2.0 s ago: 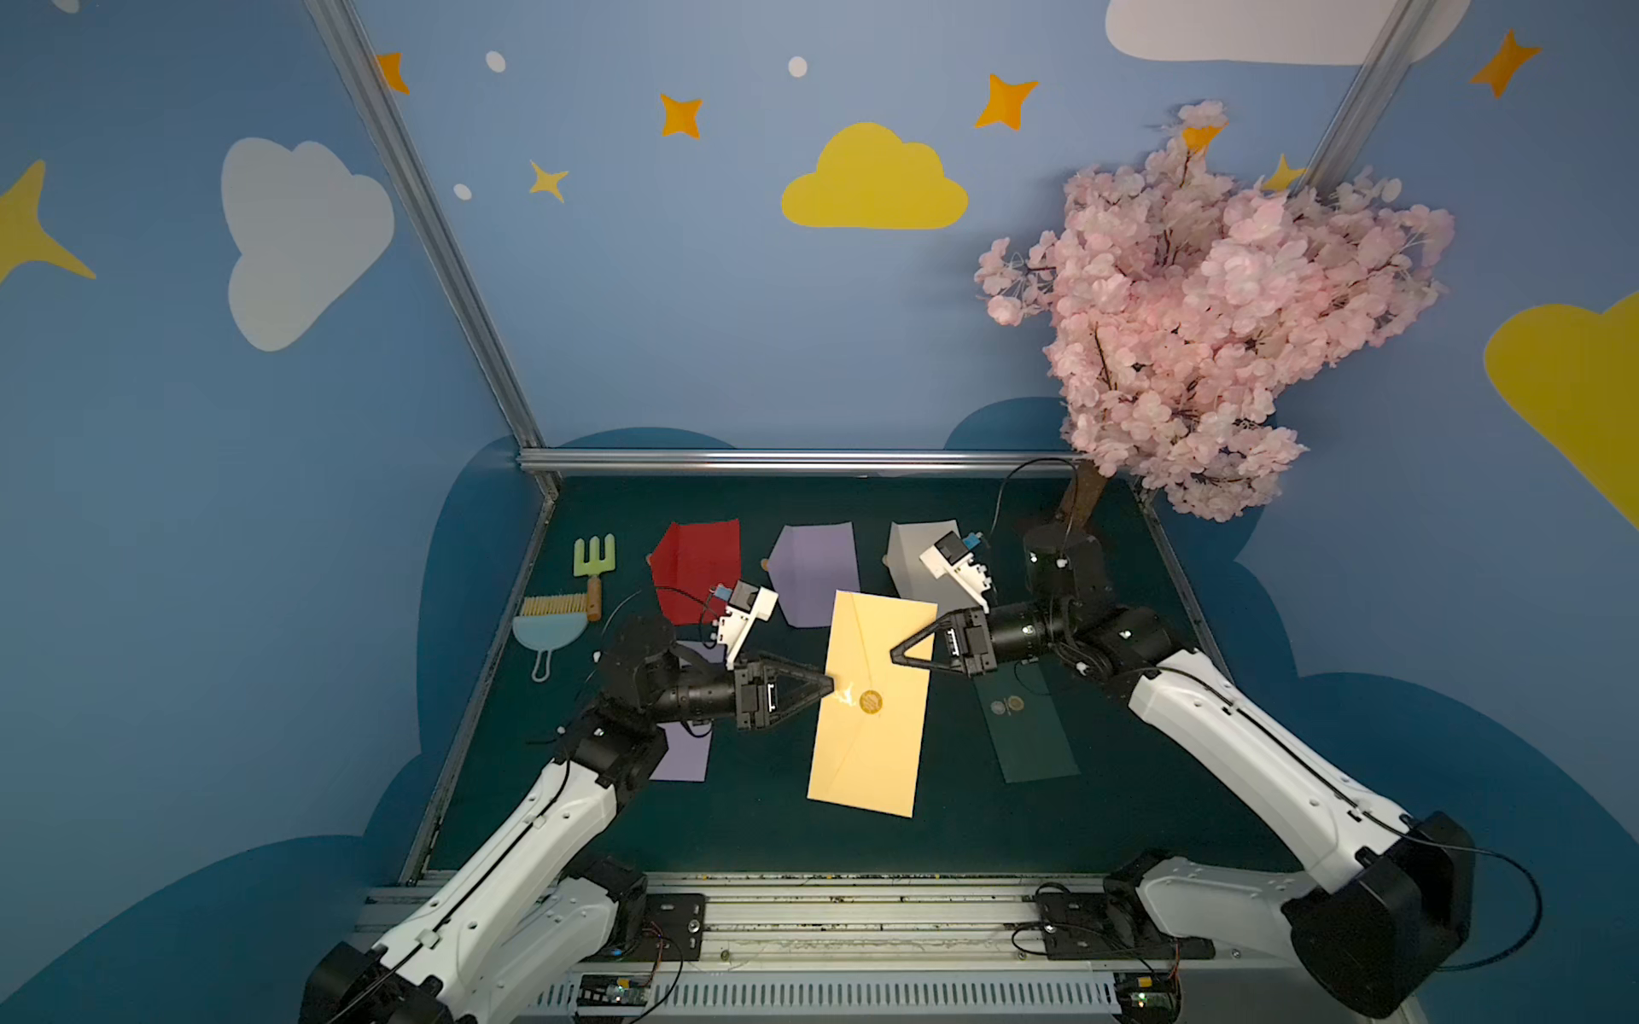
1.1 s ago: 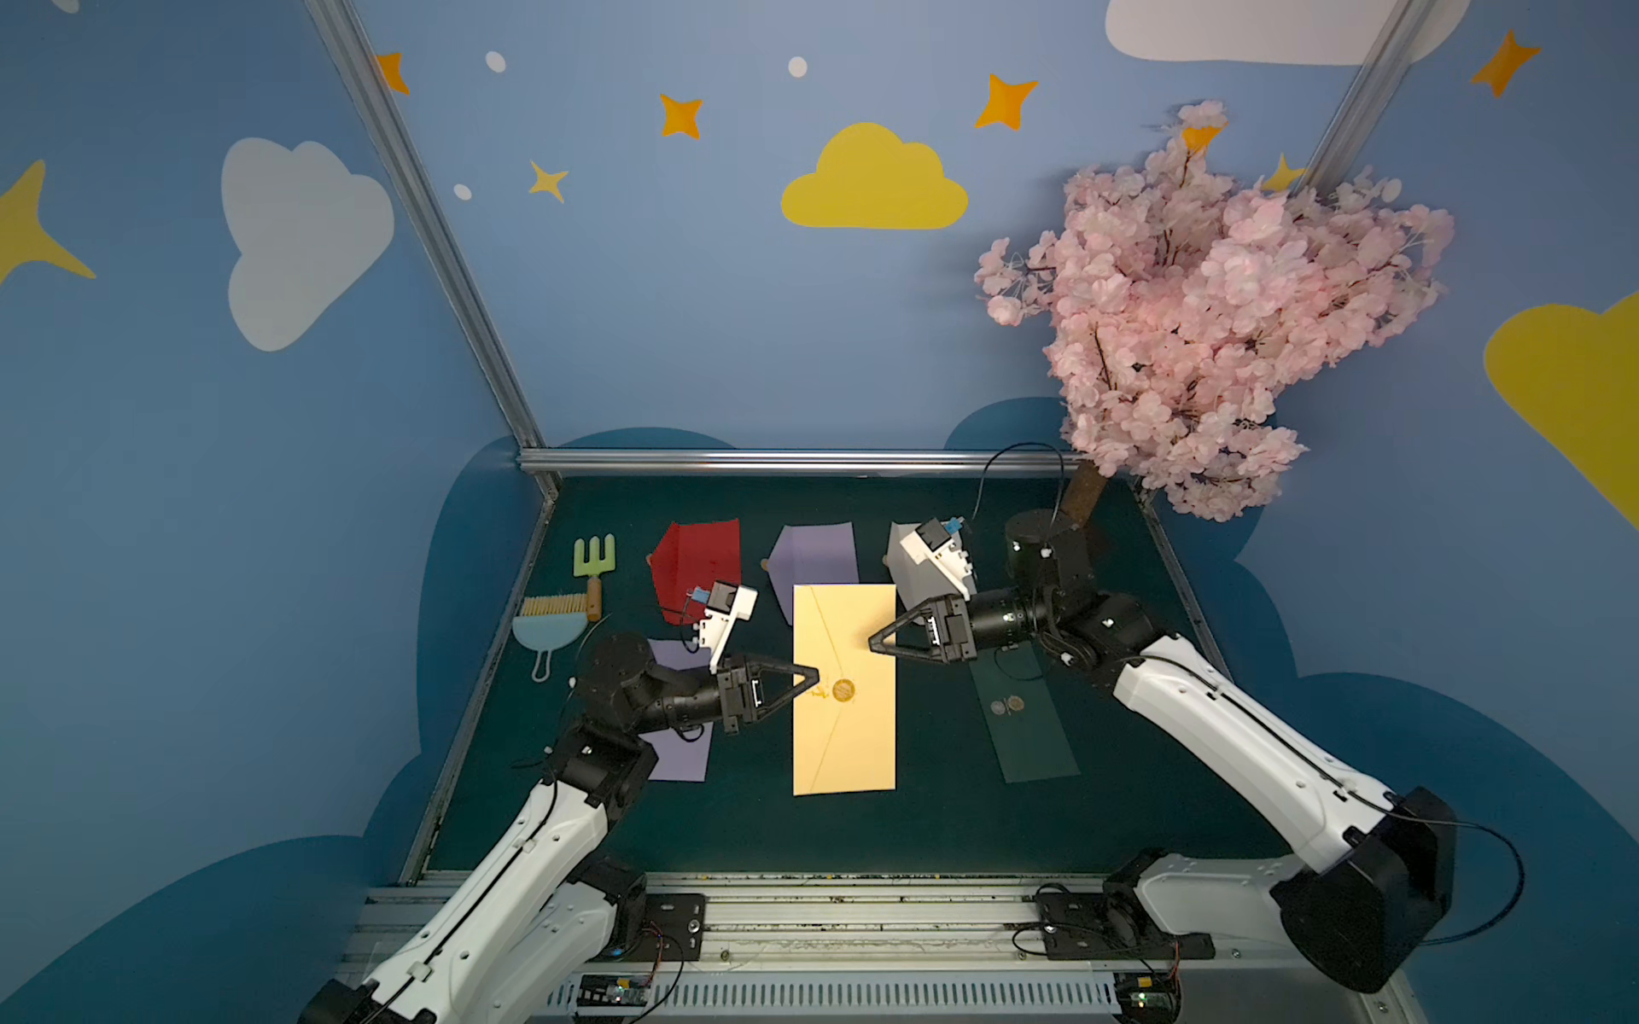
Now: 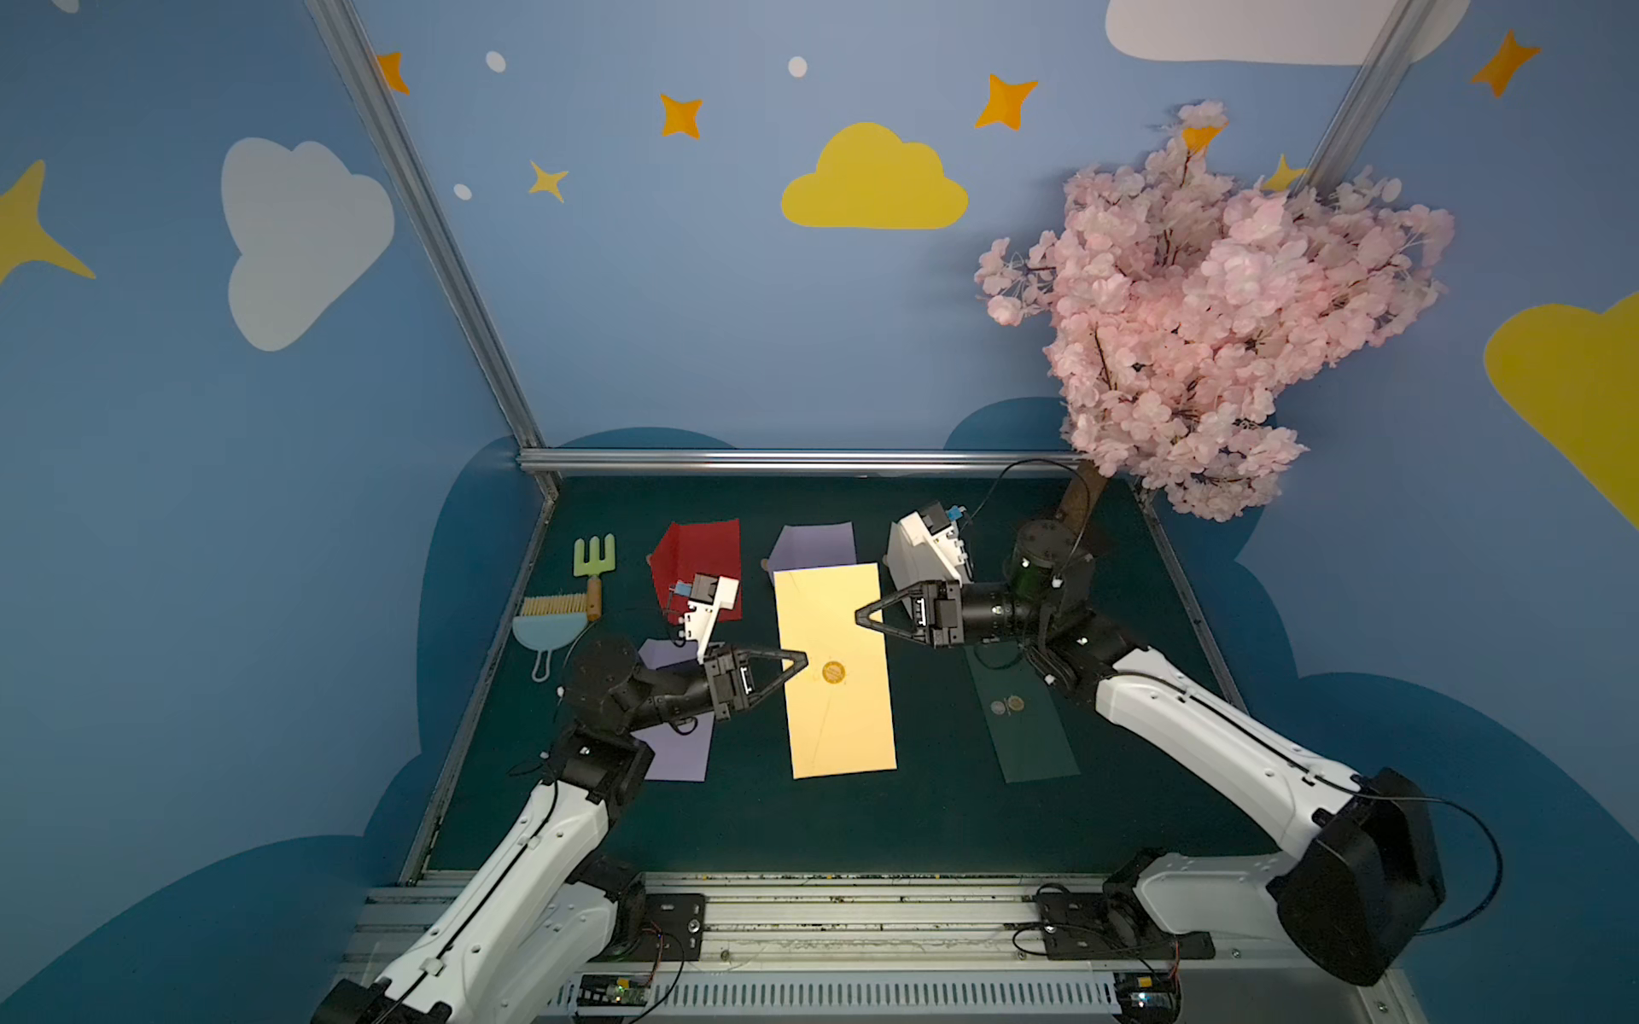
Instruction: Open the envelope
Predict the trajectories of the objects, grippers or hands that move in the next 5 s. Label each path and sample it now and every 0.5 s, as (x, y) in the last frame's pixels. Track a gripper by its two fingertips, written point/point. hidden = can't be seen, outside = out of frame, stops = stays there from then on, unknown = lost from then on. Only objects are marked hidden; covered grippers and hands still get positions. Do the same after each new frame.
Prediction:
yellow envelope: (835, 671) (850, 655) (864, 640) (874, 627) (863, 627) (856, 631) (851, 637) (846, 639) (841, 635) (834, 635) (825, 635)
left gripper: (807, 658)/(804, 663) (798, 661)/(793, 669) (790, 663)/(782, 674) (792, 667)/(781, 679) (834, 674)/(817, 681) (843, 670)/(826, 676) (843, 662)/(828, 669) (841, 657)/(828, 665) (831, 655)/(821, 662) (819, 655)/(811, 660) (804, 653)/(796, 658)
right gripper: (855, 614)/(860, 620) (869, 603)/(874, 609) (883, 592)/(888, 599) (890, 584)/(896, 591) (874, 584)/(879, 591) (866, 586)/(871, 594) (859, 589)/(864, 597) (855, 591)/(860, 599) stops

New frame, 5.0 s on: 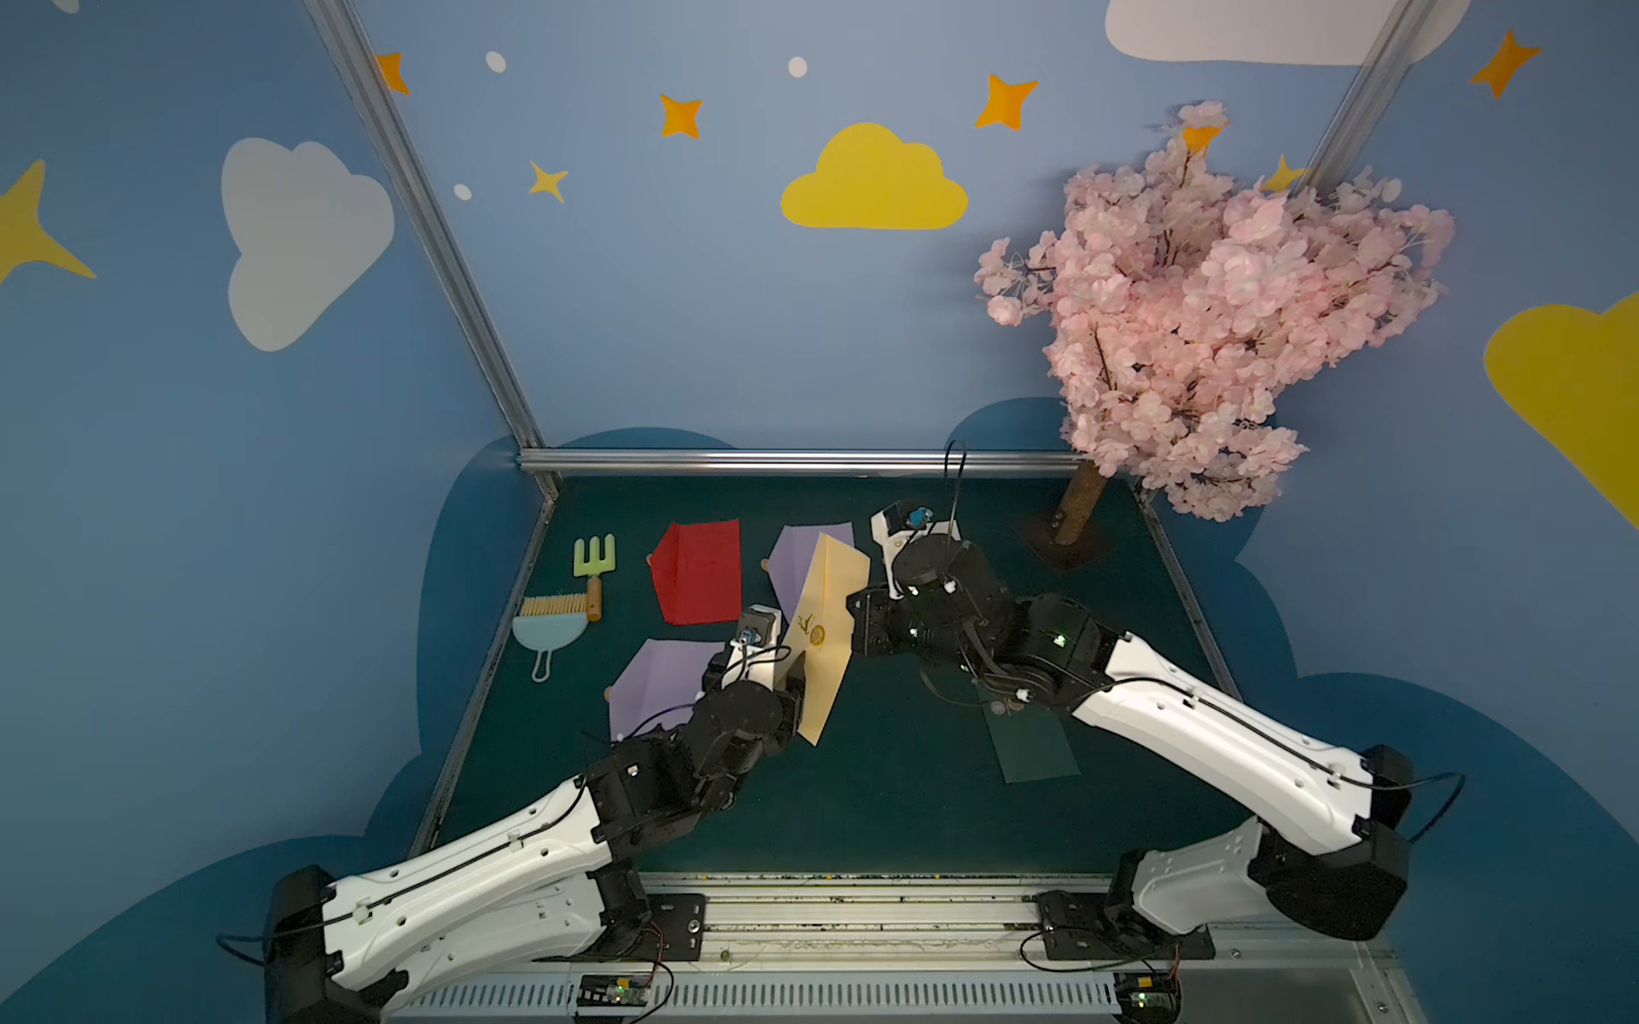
yellow envelope: (825, 635) (814, 635) (807, 635) (802, 637) (822, 637) (819, 591) (819, 597) (819, 603) stops

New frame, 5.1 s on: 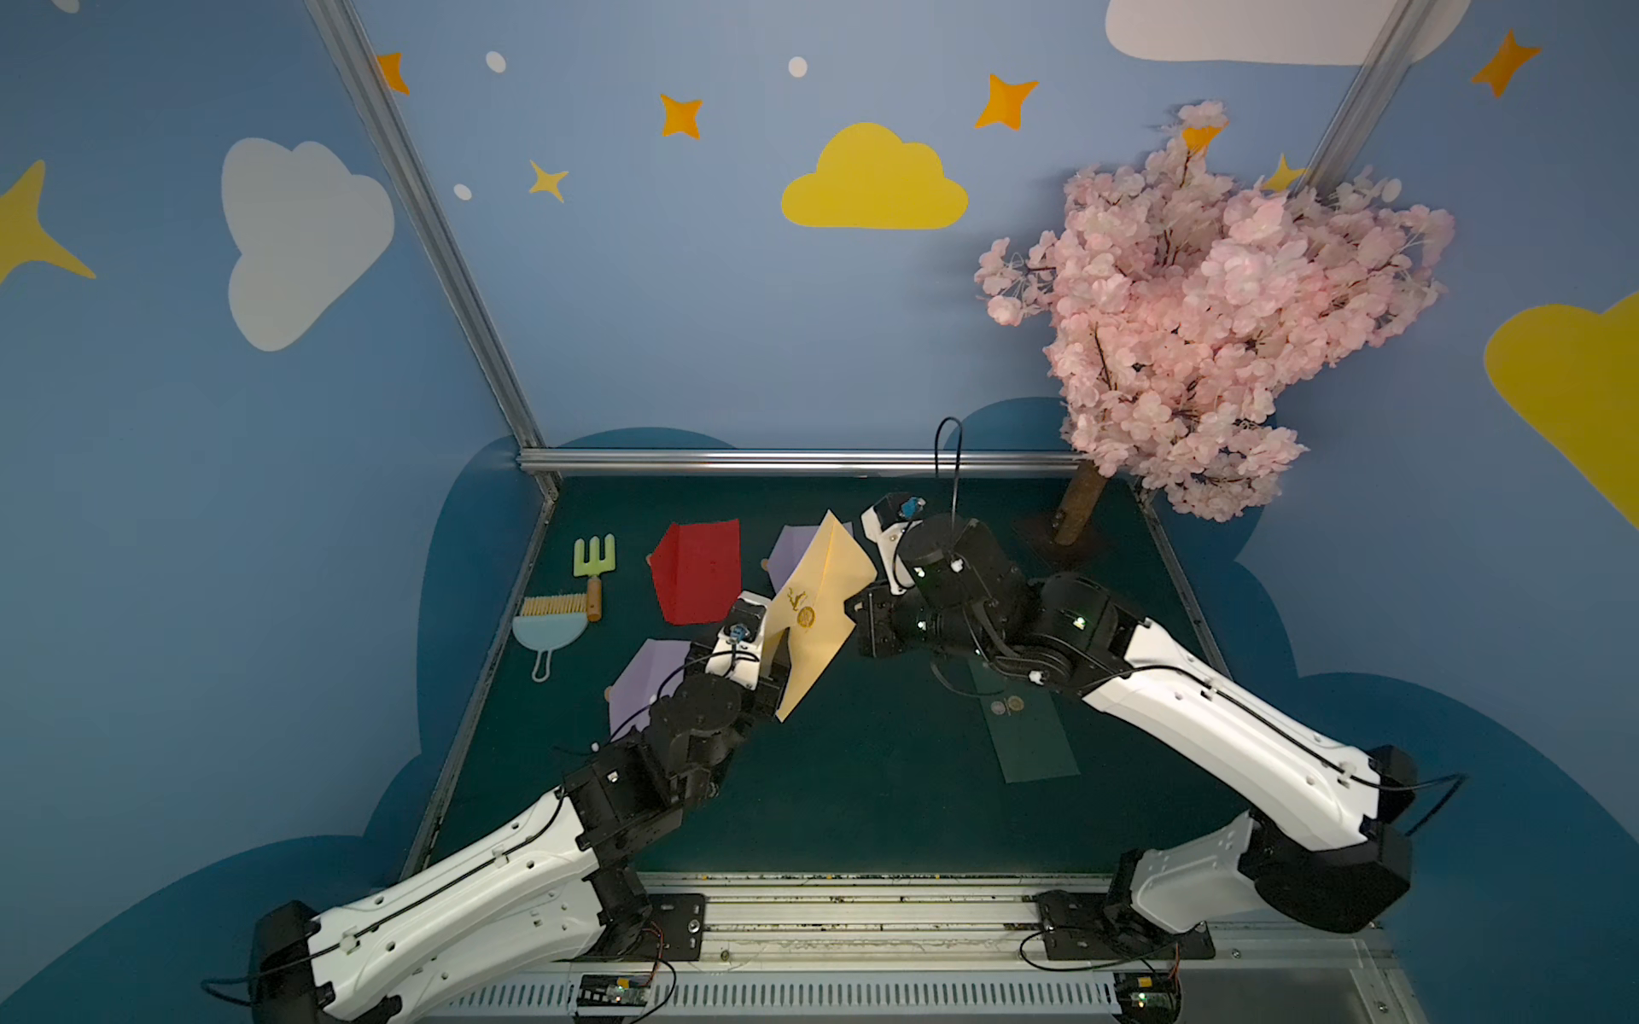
yellow envelope: (812, 612) (809, 612) (806, 612) (802, 616) (790, 647) (777, 679) (788, 635) (796, 612) (795, 645) (791, 668) (785, 668)
left gripper: (786, 630)/(779, 635) (783, 629)/(775, 635) (779, 627)/(771, 632) (776, 623)/(768, 629) (756, 614)/(748, 624) (736, 605)/(729, 620) (765, 624)/(745, 625) (779, 631)/(754, 628) (756, 611)/(741, 622) (743, 614)/(733, 626) (739, 624)/(728, 632)
right gripper: (843, 602)/(848, 609) (840, 615)/(845, 623) (837, 620)/(843, 628) (836, 628)/(841, 635) (823, 652)/(827, 659) (810, 677)/(813, 682) (817, 634)/(819, 640) (823, 613)/(826, 620) (824, 647)/(828, 653) (812, 672)/(817, 677) (804, 671)/(809, 677)

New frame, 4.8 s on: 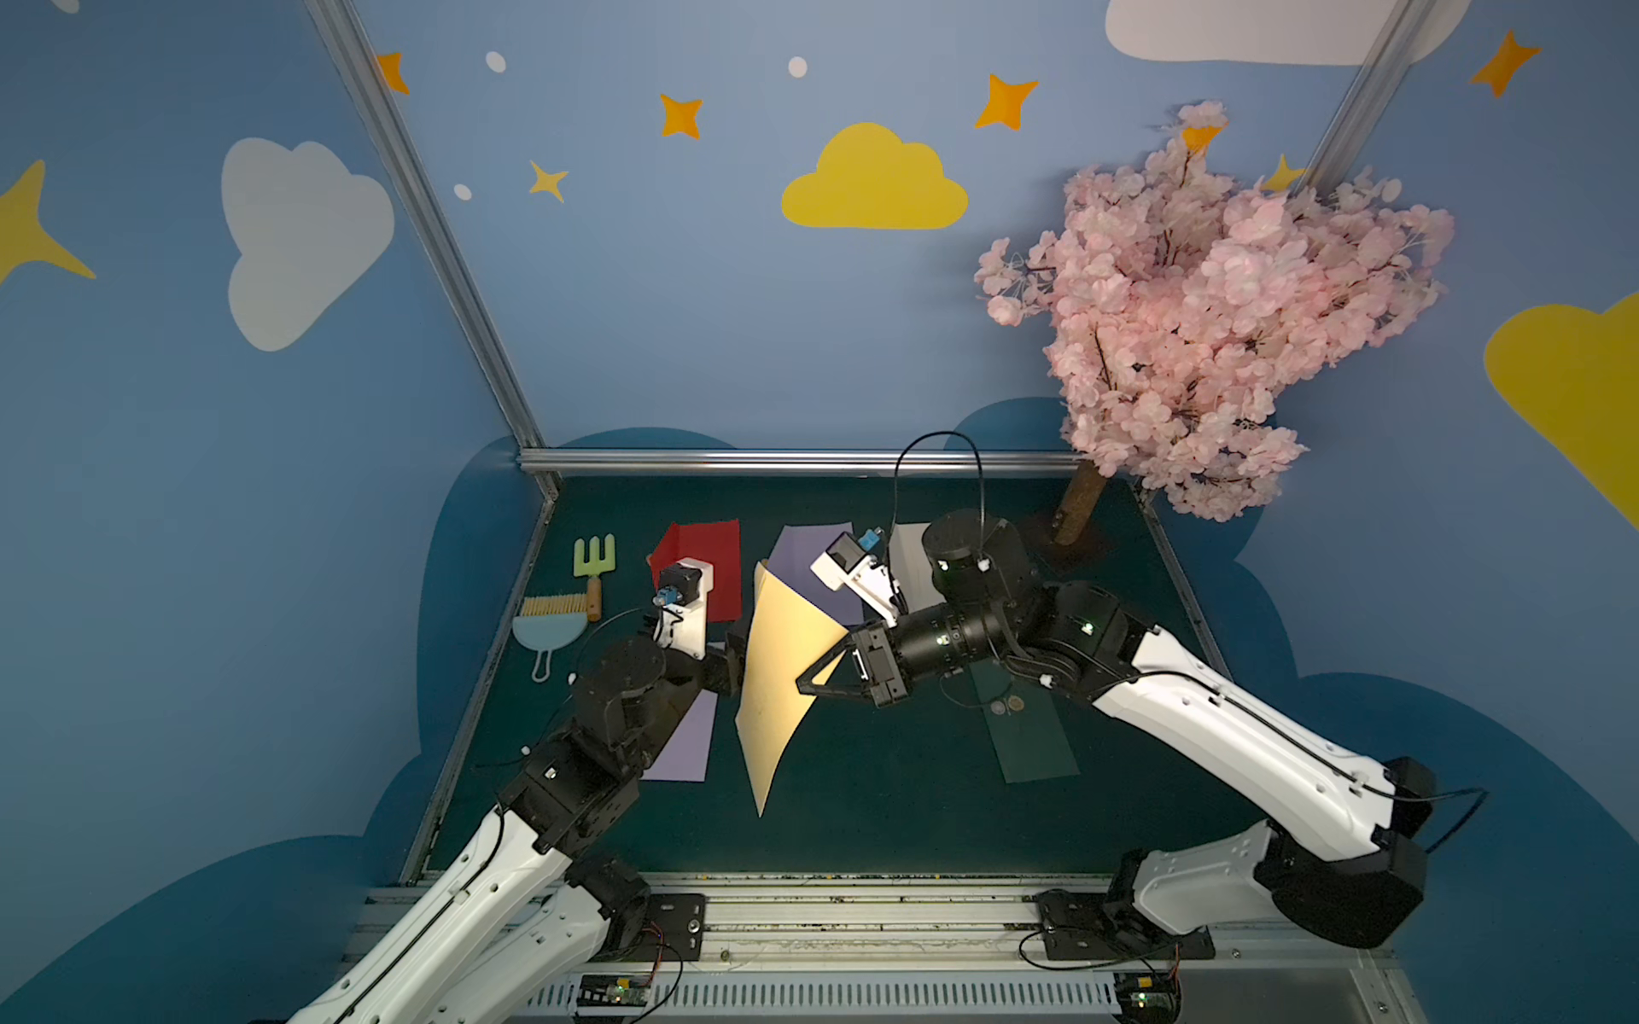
yellow envelope: (786, 678) (782, 649) (791, 622) (770, 670) (773, 712) stops
left gripper: (740, 630)/(730, 635) (736, 613)/(726, 626) (731, 628)/(723, 641) (709, 641)/(702, 651) (689, 643)/(684, 653) (686, 643)/(684, 653) (686, 643)/(684, 653) (689, 643)/(686, 653) (773, 632)/(766, 648) (874, 663)/(870, 675) (948, 681)/(945, 692)
right gripper: (796, 684)/(802, 689) (818, 647)/(823, 652) (839, 622)/(844, 627) (817, 649)/(822, 654) (809, 678)/(814, 684) (825, 684)/(830, 689) (827, 676)/(832, 681) (848, 653)/(855, 666) (909, 602)/(922, 607) (991, 651)/(1005, 664) (1046, 683)/(1062, 704)

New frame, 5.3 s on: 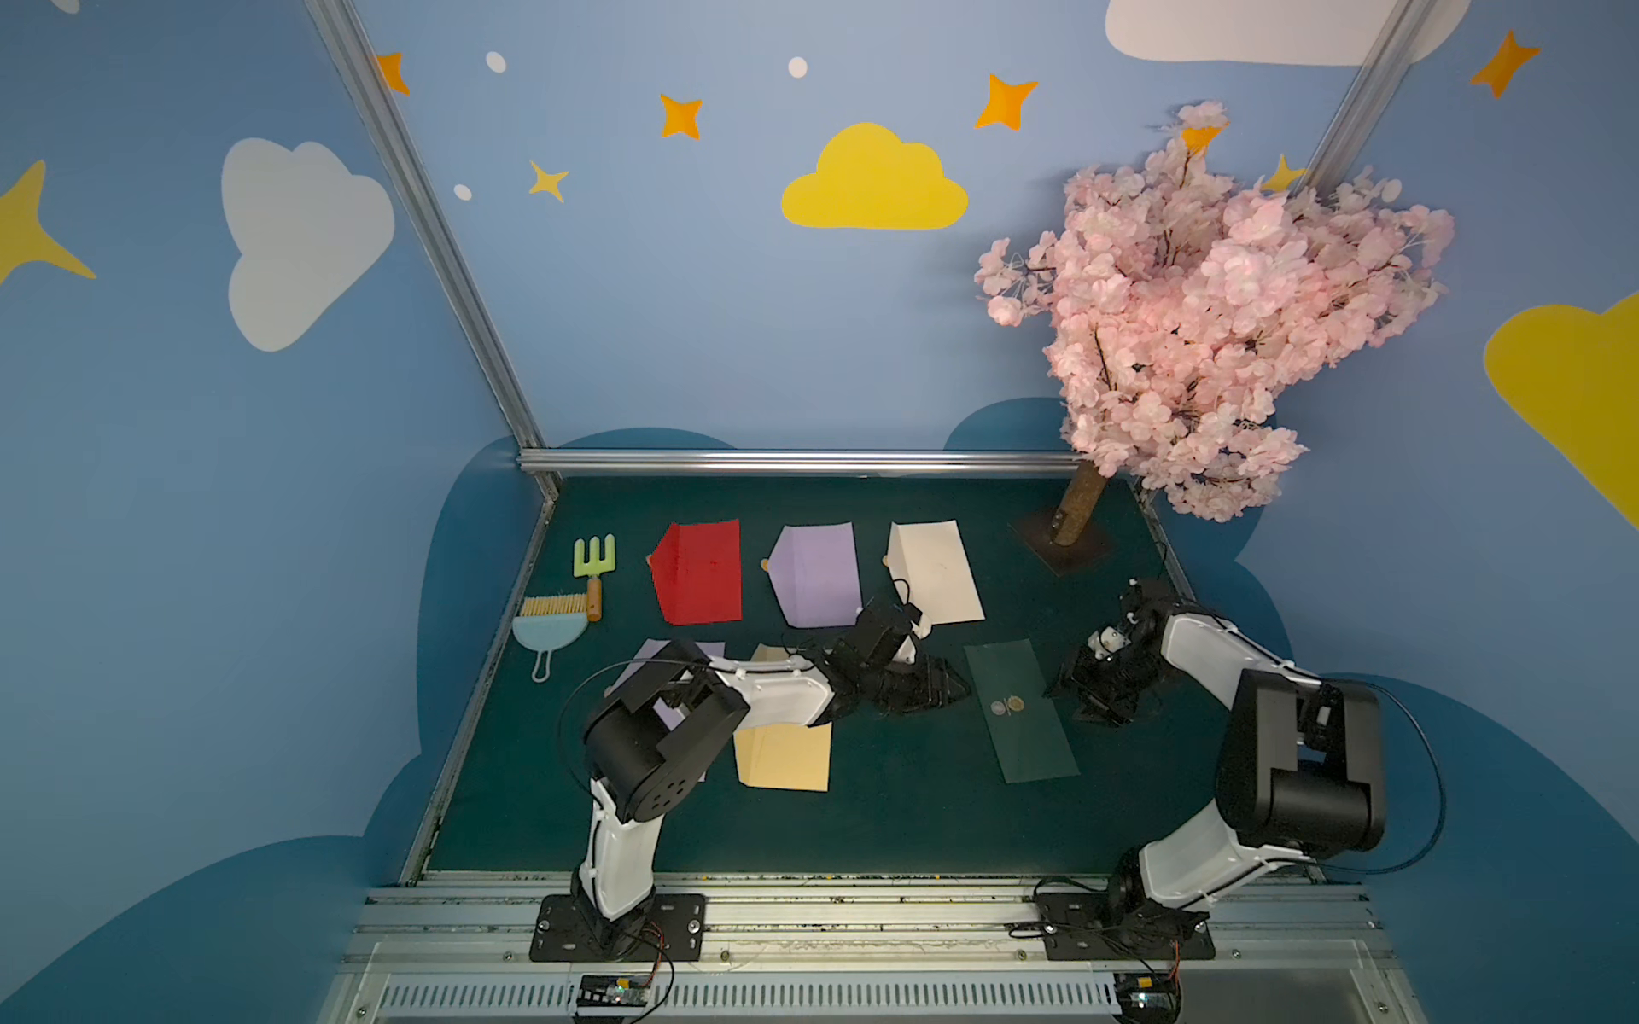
dark green envelope: (1022, 709) (1001, 711) (981, 713) (963, 717) (945, 718) (938, 688) (887, 636) (865, 622) (873, 627) stops
left gripper: (968, 681)/(966, 694) (958, 693)/(954, 704) (954, 714)/(948, 723) (966, 746)/(958, 755) (959, 743)/(952, 754) (939, 720)/(935, 729) (886, 682)/(883, 689) (859, 673)/(856, 678) (864, 676)/(862, 681) (864, 674)/(861, 680) (859, 663)/(853, 673)
right gripper: (1055, 686)/(1073, 712) (1029, 695)/(1048, 721) (1004, 703)/(1025, 728) (984, 713)/(1005, 732) (962, 726)/(987, 742) (959, 678)/(980, 694) (957, 617)/(970, 631) (926, 596)/(936, 607) (894, 592)/(903, 600) (879, 588)/(885, 593) (885, 586)/(890, 592)

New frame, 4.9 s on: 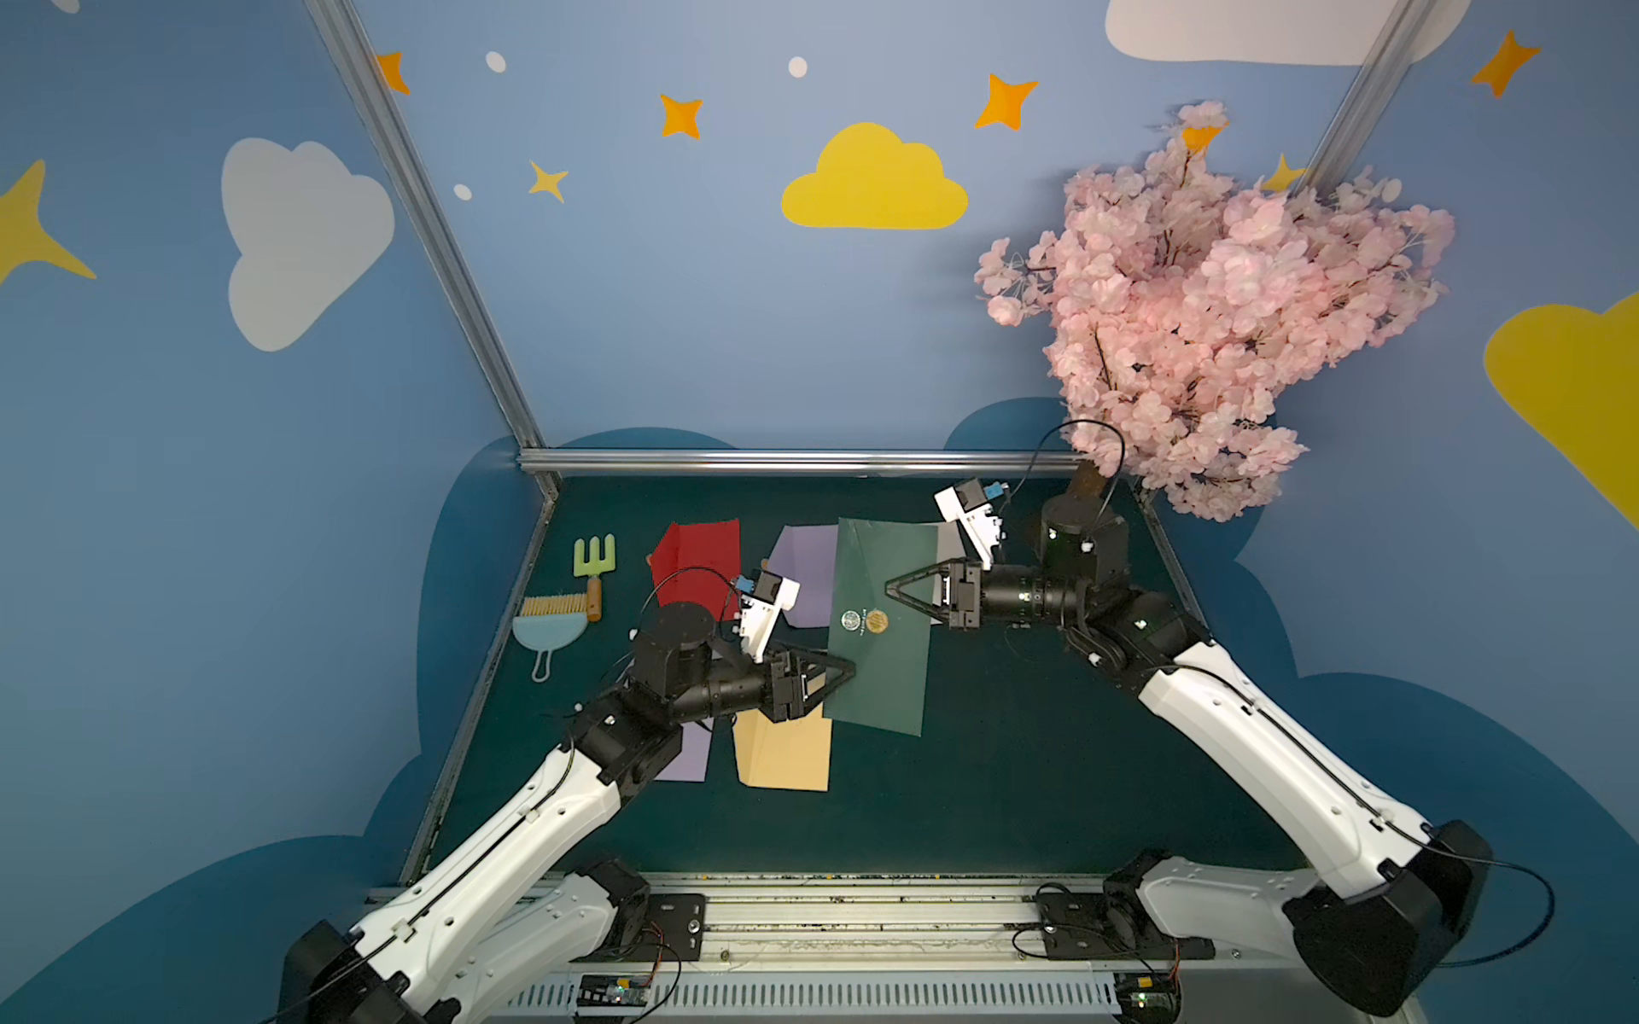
dark green envelope: (881, 627) (888, 625) (895, 622) (901, 620) (890, 621) (874, 633) (875, 655) (890, 681) (903, 704) (913, 720) (919, 722)
left gripper: (855, 666)/(850, 676) (872, 654)/(866, 661) (889, 642)/(881, 647) (907, 630)/(896, 632) (866, 623)/(856, 628) (820, 617)/(808, 623) (776, 621)/(763, 627) (733, 633)/(720, 640) (703, 640)/(691, 648) (693, 640)/(683, 648) (689, 640)/(681, 648)
right gripper: (884, 586)/(889, 591) (890, 587)/(896, 593) (897, 588)/(902, 595) (904, 589)/(909, 596) (897, 596)/(902, 602) (888, 610)/(893, 615) (894, 630)/(899, 635) (911, 650)/(917, 656) (926, 670)/(931, 675) (936, 685)/(948, 691) (940, 689)/(978, 699)

